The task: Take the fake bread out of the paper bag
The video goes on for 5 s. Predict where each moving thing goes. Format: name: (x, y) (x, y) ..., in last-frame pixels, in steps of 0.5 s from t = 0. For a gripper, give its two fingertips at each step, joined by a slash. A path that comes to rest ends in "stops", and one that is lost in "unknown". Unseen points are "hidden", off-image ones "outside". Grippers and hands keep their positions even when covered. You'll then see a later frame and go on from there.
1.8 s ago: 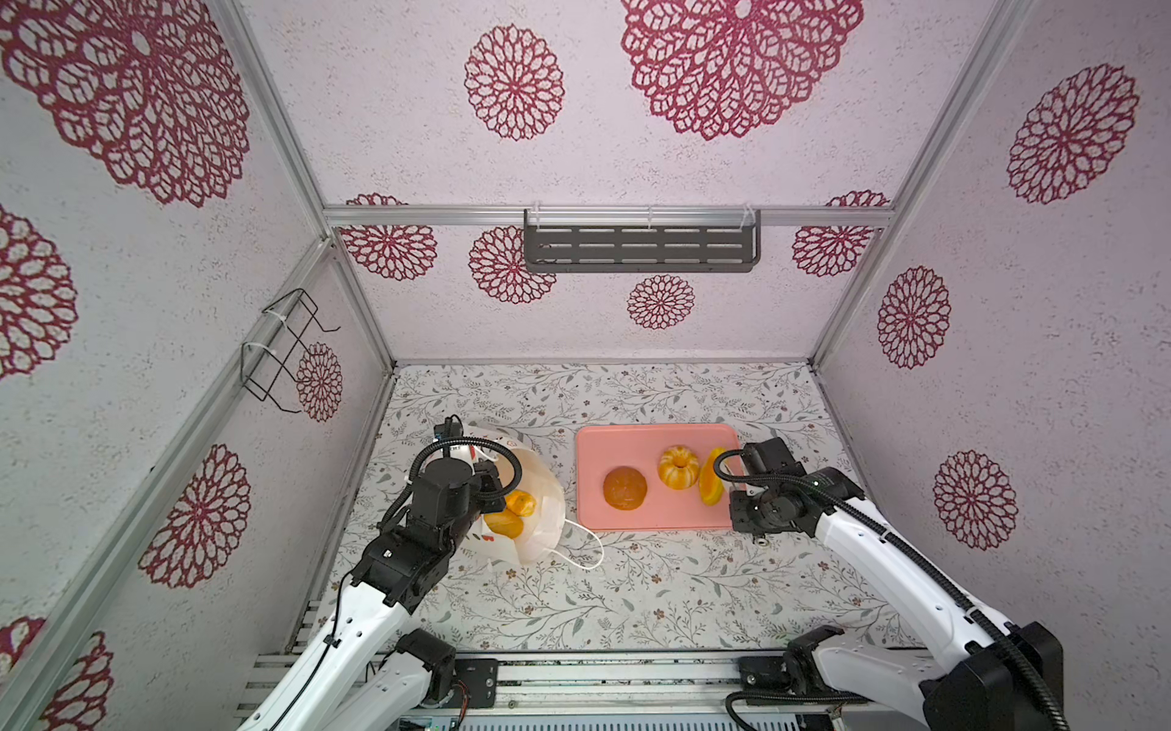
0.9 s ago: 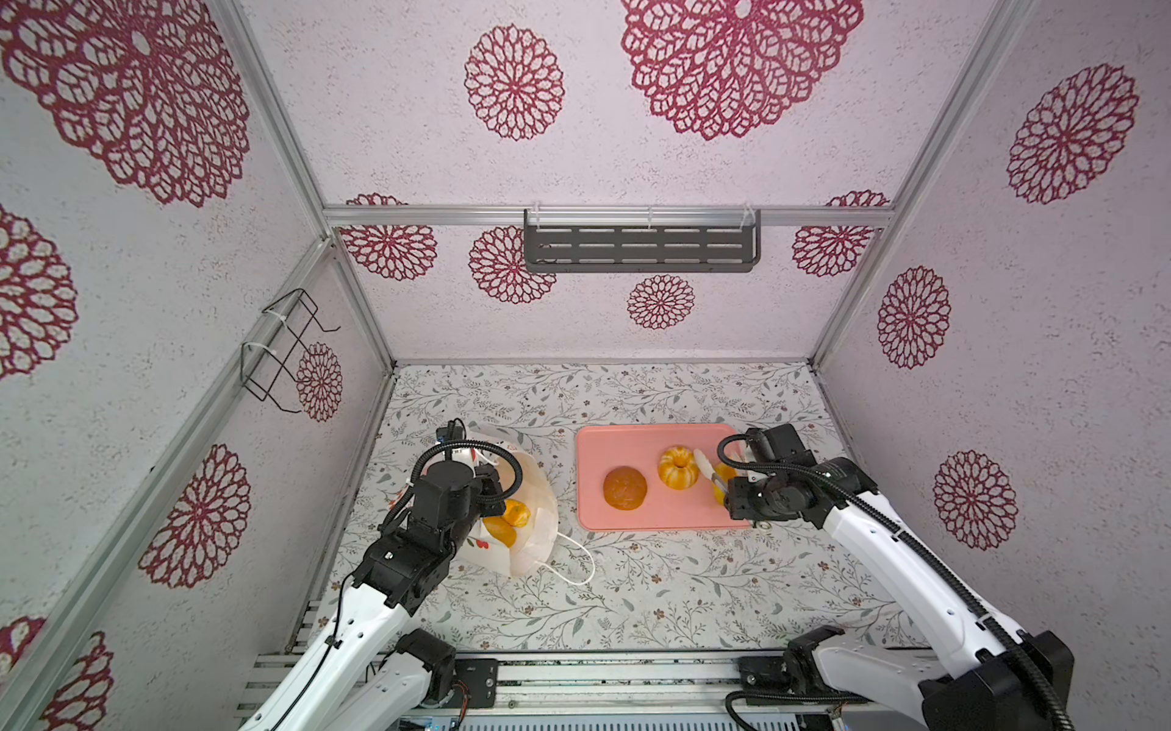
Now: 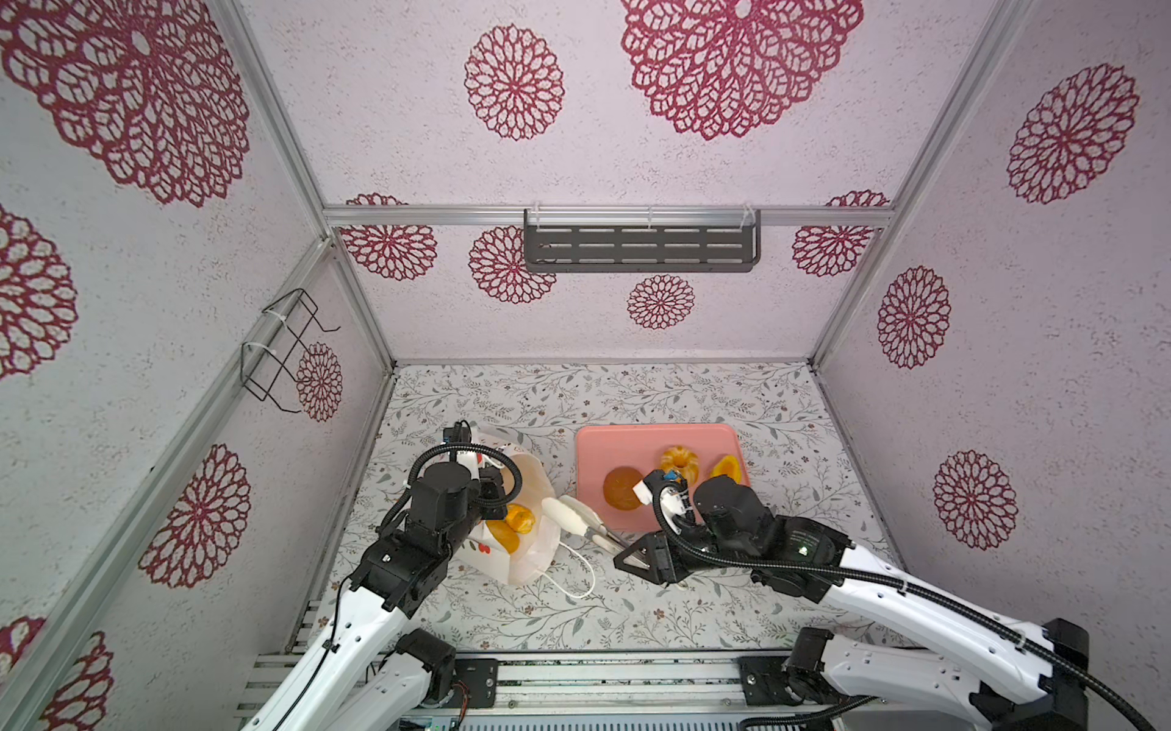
twisted bread stick: (512, 515) (513, 516) (515, 516) (520, 511) (521, 514) (522, 514) (526, 515) (532, 514) (539, 512) stops
baguette loaf: (496, 528) (502, 528) (508, 528) (513, 526) (517, 526) (520, 526) (525, 525) (527, 522) stops
robot's left gripper: (496, 469)/(498, 469) (502, 471)/(504, 471) (510, 468)/(511, 468) (518, 467)/(520, 467) (522, 467)/(524, 467) (526, 467)/(527, 467) (529, 465)/(530, 465) (539, 462)/(541, 462) (527, 459)/(528, 459) stops
robot's right gripper: (615, 562)/(628, 557) (581, 558)/(595, 553) (578, 550)/(593, 540) (583, 564)/(597, 551) (592, 555)/(605, 543) (591, 556)/(606, 541) (593, 558)/(604, 547) (594, 554)/(605, 545) (617, 560)/(628, 553) (614, 568)/(629, 557) (607, 569)/(624, 556)

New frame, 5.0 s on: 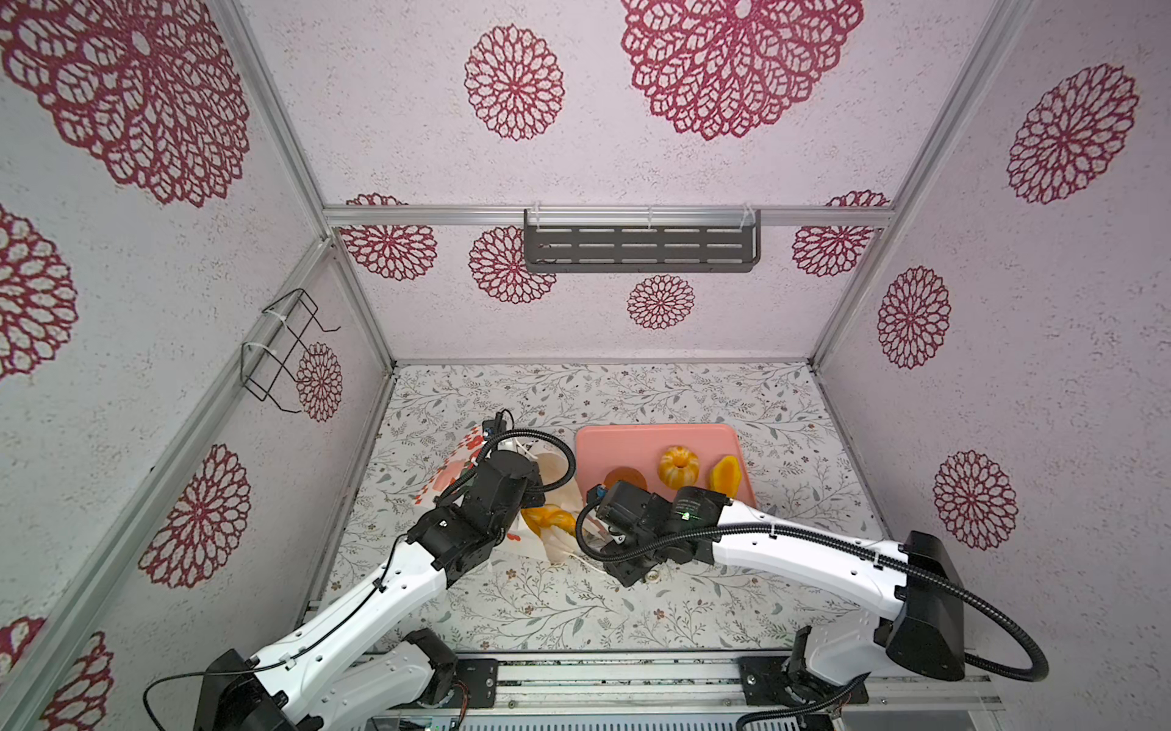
paper bag: (501, 495) (500, 492) (501, 492) (503, 493) (503, 494) (501, 495) (487, 494) (487, 506) (490, 519) stops
twisted bread stick: (542, 517) (545, 514) (546, 515) (547, 518) (547, 520) (553, 514) (583, 497) (603, 471) (604, 457) (595, 465) (612, 468)
baguette loaf: (523, 515) (523, 514) (525, 514) (527, 515) (527, 515) (525, 515) hidden hidden (487, 542) stops
robot's left gripper: (526, 464)/(528, 464) (527, 466)/(528, 466) (532, 467)/(533, 467) (533, 467)/(534, 467) (533, 467)/(534, 467) (527, 464)/(529, 464) (502, 456)/(504, 455) (493, 459)/(495, 458) (474, 480)/(476, 480) stops
robot's right gripper: (607, 569)/(624, 556) (608, 559)/(625, 543) (609, 555)/(626, 539) (608, 563)/(624, 547) (613, 566)/(622, 556) (625, 576)/(635, 567) (656, 589)/(667, 582) (653, 540)/(664, 540) (617, 535)/(627, 538) (609, 547)/(618, 552) (631, 544)/(641, 549)

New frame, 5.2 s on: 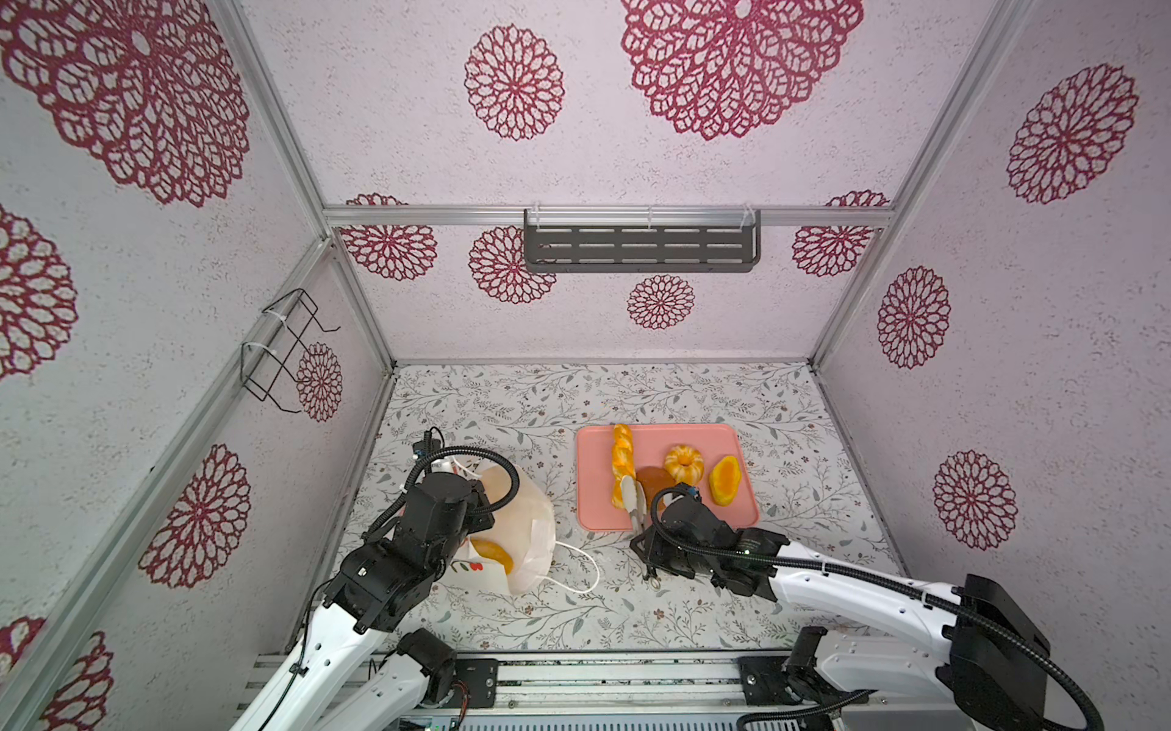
paper bag: (489, 524) (489, 523) (489, 523) (489, 524) (493, 523) (500, 520) (508, 518) stops
twisted bread stick: (622, 466) (595, 473) stops
baguette loaf: (481, 548) (481, 546) (481, 546) (481, 548) (486, 546) (493, 540) (500, 536) stops
robot's left gripper: (473, 485)/(475, 485) (475, 485)/(477, 485) (475, 485)/(477, 485) (476, 486)/(478, 485) (478, 486)/(480, 485) (493, 477)/(495, 477) (511, 478)/(512, 479) (519, 483)/(521, 484) stops
robot's right gripper: (632, 545)/(643, 550) (610, 548)/(621, 551) (608, 549)/(621, 553) (603, 544)/(620, 548) (614, 544)/(632, 548) (623, 533)/(637, 531) (607, 577)/(617, 570) (575, 587)/(585, 581) (556, 578)/(570, 573) stops

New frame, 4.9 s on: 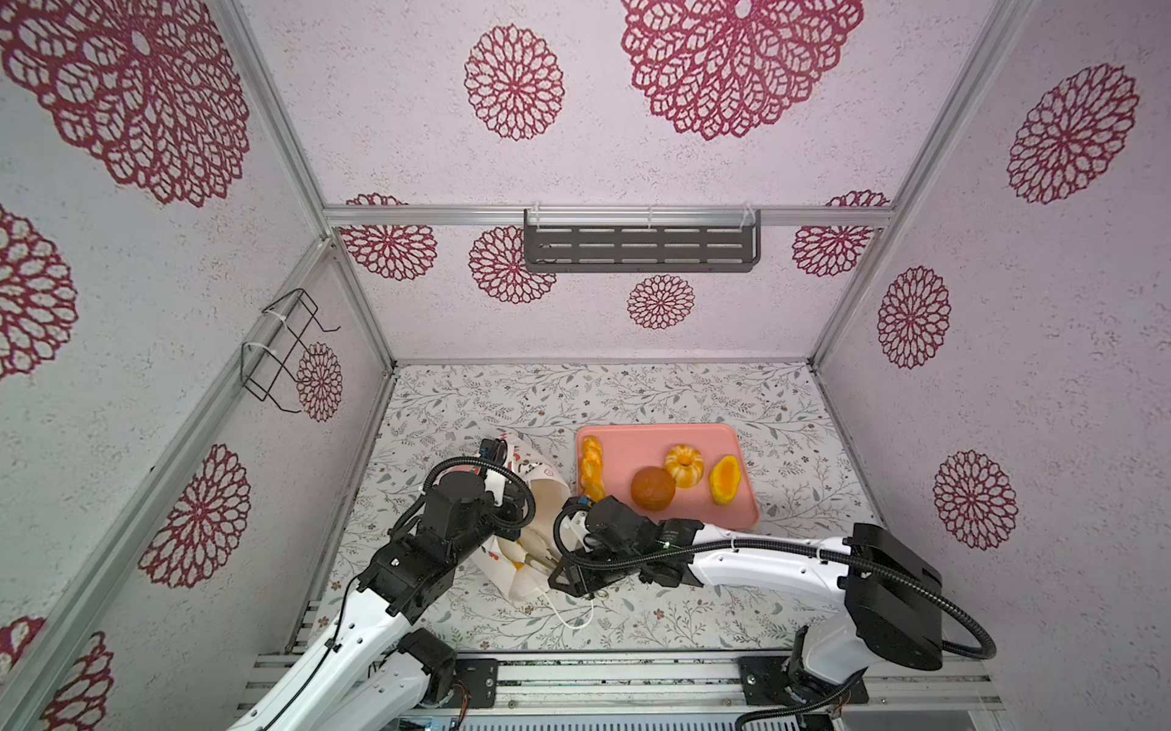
paper bag: (510, 519) (507, 517) (505, 515) (493, 509) (474, 507) (457, 510) (454, 515) stops
baguette loaf: (503, 545) (505, 544) (507, 543) (525, 536) (557, 518) (601, 489) (647, 452) (628, 460) (619, 468) stops
robot's left gripper: (522, 485)/(524, 486) (524, 486)/(526, 487) (526, 486)/(528, 486) (516, 477)/(518, 477) (496, 474)/(498, 474) (477, 477)/(478, 476) (467, 479)/(469, 478) stops
robot's right gripper: (550, 582)/(567, 576) (546, 583)/(559, 579) (564, 585)/(573, 582) (583, 588)/(592, 584) (617, 588)/(626, 584) (660, 580)/(669, 580) (663, 534)/(671, 539) (631, 533)/(638, 540) (623, 540)/(630, 547) stops

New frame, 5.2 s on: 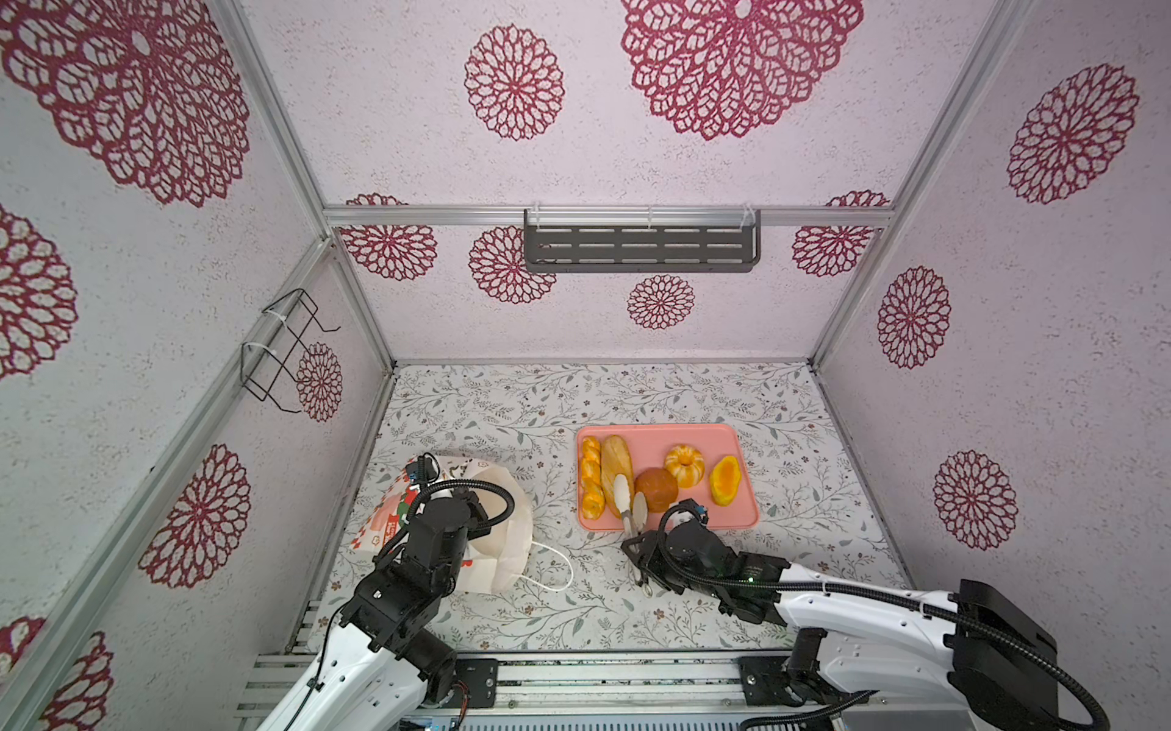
paper bag: (450, 523) (451, 524) (453, 524) (456, 524) (477, 522) (498, 510) (501, 514) (503, 510) (501, 501) stops
robot's left gripper: (464, 488)/(466, 488) (463, 489)/(465, 489) (464, 490)/(465, 489) (469, 490)/(471, 490) (488, 484)/(490, 484) (515, 480)/(517, 481) stops
robot's right gripper: (623, 545)/(638, 557) (632, 551)/(647, 563) (642, 558)/(656, 568) (649, 559)/(665, 566) (628, 550)/(644, 547) (609, 580)/(618, 576) (561, 568)/(572, 567) (544, 534)/(558, 539) (529, 512)/(542, 519) (529, 521)/(543, 528) (519, 515)/(530, 525)

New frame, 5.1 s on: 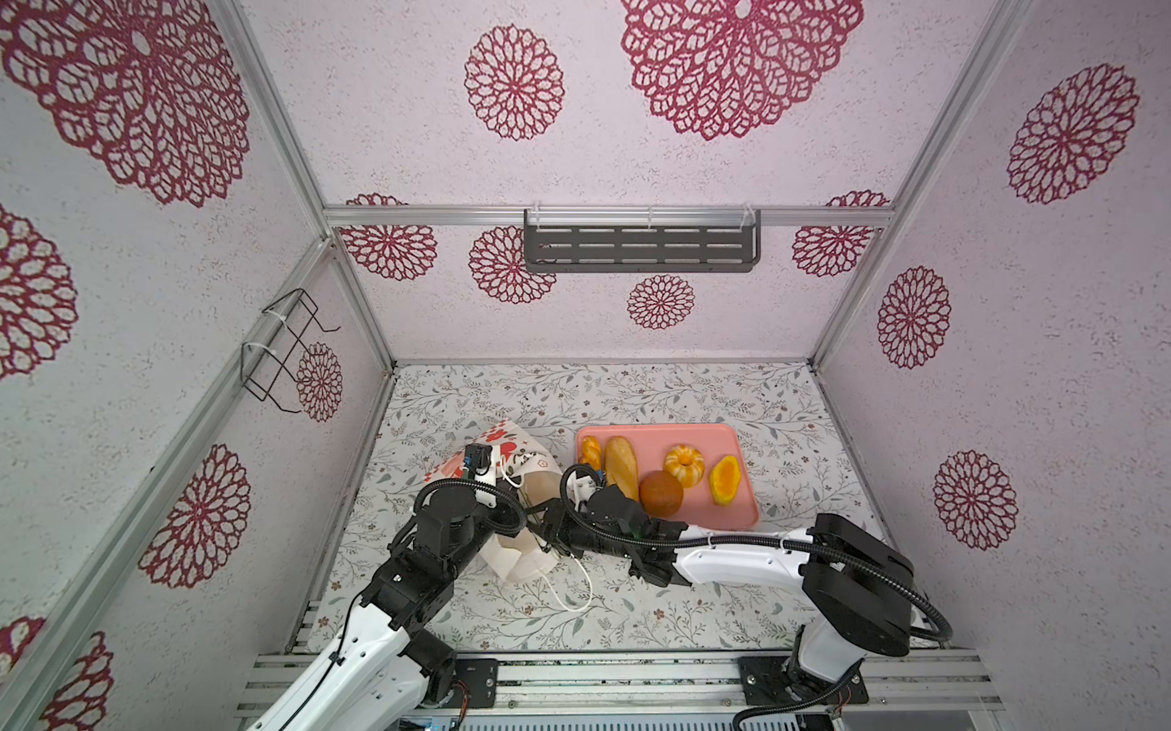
paper bag: (498, 501) (499, 501) (499, 500) (498, 498) (497, 497) (492, 496) (481, 492) (474, 496) (469, 500) stops
small square pastry: hidden hidden hidden hidden hidden hidden (518, 514) (577, 489) (621, 469) (632, 457) (642, 446)
robot's left gripper: (516, 477)/(518, 477) (517, 478)/(518, 478) (518, 478)/(520, 478) (518, 478)/(520, 479) (518, 478)/(520, 479) (512, 475)/(514, 475) (491, 470)/(492, 470) (484, 473)/(486, 473) stops
robot's right gripper: (519, 515)/(529, 525) (524, 525)/(535, 536) (520, 513)/(530, 523) (513, 508)/(521, 519) (512, 505)/(519, 514) (529, 525)/(535, 530) (558, 572)/(567, 573) (598, 579)/(607, 577) (687, 516)/(699, 515) (681, 475)/(693, 473) (667, 469)/(678, 467)

